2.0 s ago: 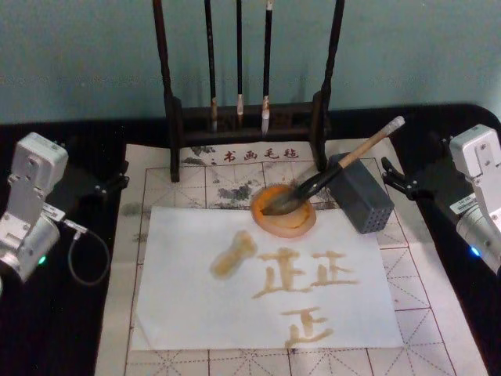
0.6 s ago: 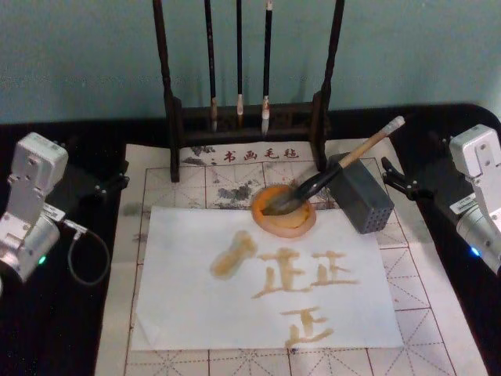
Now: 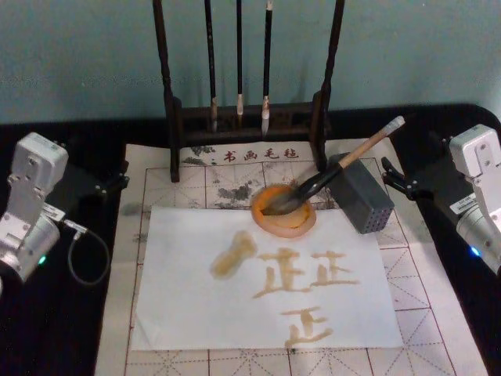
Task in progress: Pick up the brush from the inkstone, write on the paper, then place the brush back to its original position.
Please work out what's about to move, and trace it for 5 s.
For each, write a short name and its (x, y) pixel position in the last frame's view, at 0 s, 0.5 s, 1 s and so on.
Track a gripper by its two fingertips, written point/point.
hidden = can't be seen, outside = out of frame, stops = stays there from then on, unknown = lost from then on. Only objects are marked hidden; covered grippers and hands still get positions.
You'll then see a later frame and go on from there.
robot's right gripper: (386, 160)/(431, 134) (386, 160)/(431, 134) (384, 160)/(429, 137) (378, 153)/(417, 152) (376, 133)/(407, 148) (362, 127)/(388, 147) (357, 125)/(382, 149) (359, 124)/(384, 148) (360, 125)/(382, 147) (366, 131)/(376, 142) (369, 135)/(374, 140)

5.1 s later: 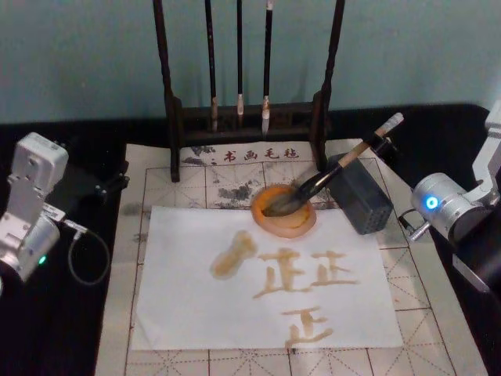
large calligraphy brush with wooden handle: (330, 169) (330, 169) (331, 154) (315, 159) (299, 164) (283, 168) (266, 167) (248, 165) (235, 165) (227, 168) (226, 174)
robot's right gripper: (369, 135)/(375, 140) (369, 135)/(375, 140) (366, 113)/(371, 118) (358, 93)/(364, 96) (329, 101)/(336, 100) (296, 121)/(302, 116) (268, 127)/(275, 120) (248, 125)/(257, 119) (236, 128)/(244, 121) (226, 132)/(235, 125) (224, 139)/(233, 132)

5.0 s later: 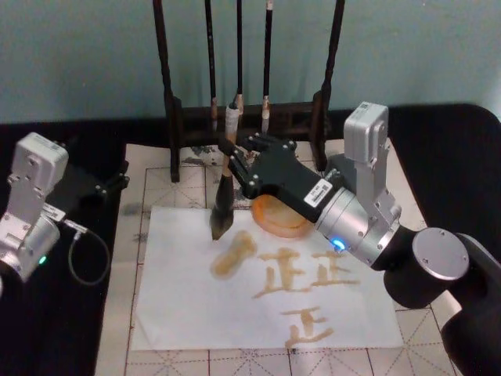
large calligraphy brush with wooden handle: (226, 174) (226, 183) (236, 188) (248, 196) (258, 203) (267, 210) (274, 215) (282, 193) (301, 162) (324, 137) (339, 129)
robot's right gripper: (224, 139)/(233, 132) (224, 151)/(232, 143) (237, 157)/(245, 149) (249, 166)/(257, 157) (260, 173)/(267, 164) (268, 181)/(276, 172) (277, 188)/(285, 178) (283, 170)/(292, 161) (315, 100)/(323, 95) (357, 63)/(364, 64) (369, 83)/(375, 87)

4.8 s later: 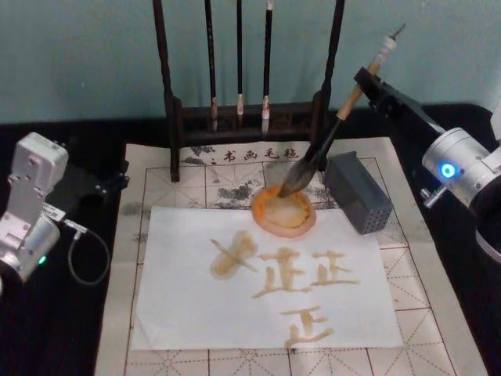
large calligraphy brush with wooden handle: (338, 122) (341, 140) (333, 146) (331, 150) (329, 154) (328, 158) (328, 158) (329, 159) (329, 161) (330, 164) (330, 166)
robot's right gripper: (363, 73)/(370, 75) (372, 97)/(378, 102) (367, 107)/(373, 112) (364, 111)/(370, 117) (362, 118)/(368, 123) (364, 122)/(369, 127) (363, 122)/(369, 127) (361, 120)/(370, 128) (355, 114)/(375, 133) (352, 111)/(379, 137) (354, 115)/(381, 140)

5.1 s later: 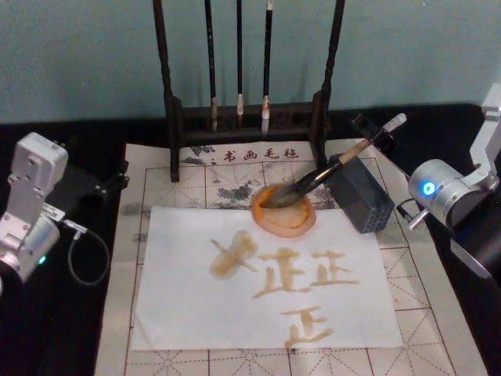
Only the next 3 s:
robot's right gripper: (356, 116)/(383, 142) (366, 127)/(393, 153) (368, 136)/(402, 149) (358, 164)/(398, 162) (354, 177)/(395, 170) stops

